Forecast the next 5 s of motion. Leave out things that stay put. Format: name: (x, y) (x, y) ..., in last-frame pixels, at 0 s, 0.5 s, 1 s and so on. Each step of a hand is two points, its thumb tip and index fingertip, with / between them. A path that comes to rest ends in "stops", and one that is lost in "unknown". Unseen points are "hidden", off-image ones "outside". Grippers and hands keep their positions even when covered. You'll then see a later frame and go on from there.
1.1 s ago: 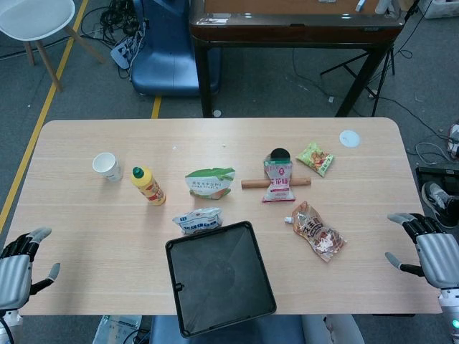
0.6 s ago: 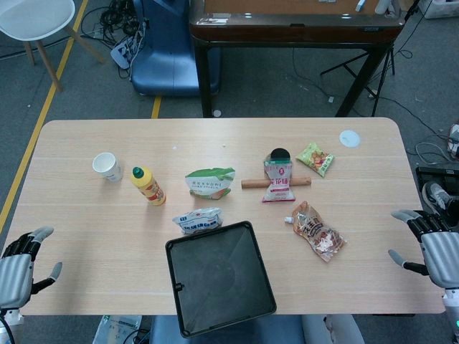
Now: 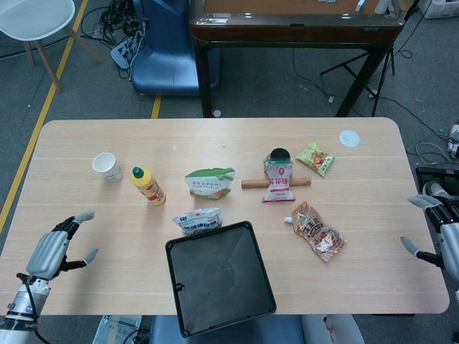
white pouch with blue lettering: (199, 221) (199, 221) (199, 221) (199, 221) (199, 221) (199, 220) (198, 219) (194, 220) (194, 223) (191, 231) (183, 237)
left robot hand: (96, 250)/(94, 213) (137, 245)/(141, 210) (162, 239)/(166, 206) (180, 236)/(183, 205) (191, 235)/(195, 206) (197, 234)/(201, 206) (199, 230)/(203, 206) (196, 228)/(201, 207) (195, 225)/(204, 208) (192, 234)/(203, 219) (182, 241)/(198, 231)
right robot hand: (402, 238)/(408, 199) (406, 242)/(413, 203) (411, 243)/(418, 204) (413, 244)/(421, 205) (416, 244)/(424, 206) (419, 245)/(428, 206) (421, 245)/(430, 206) (418, 244)/(427, 205) (415, 246)/(423, 207) stops

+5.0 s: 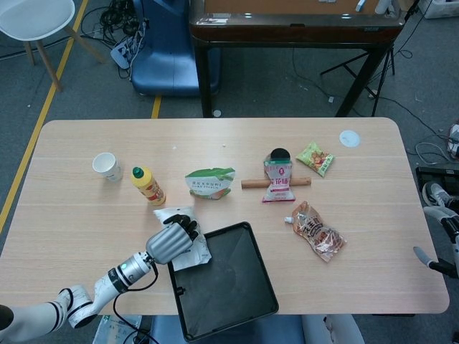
white pouch with blue lettering: (183, 237) (176, 235) (171, 234) (173, 235) (178, 229) (178, 222) (178, 222) (180, 225) (183, 226) stops
left robot hand: (182, 241)/(198, 231) (177, 240)/(194, 232) (173, 238)/(189, 230) (174, 237)/(190, 227) (176, 233)/(186, 216) (178, 232)/(182, 210) (179, 232)/(182, 209) (180, 235)/(185, 210) (178, 239)/(184, 208) (176, 242)/(183, 206) (166, 240)/(173, 199)

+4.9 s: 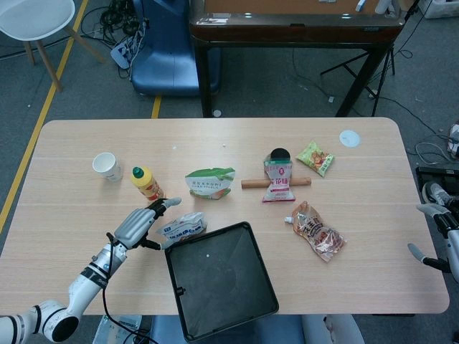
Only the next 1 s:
left robot hand: (172, 242)/(180, 201) (142, 235)/(147, 190) (73, 243)/(65, 199)
right robot hand: (410, 244)/(417, 206) (404, 244)/(411, 206) (391, 248)/(392, 210)

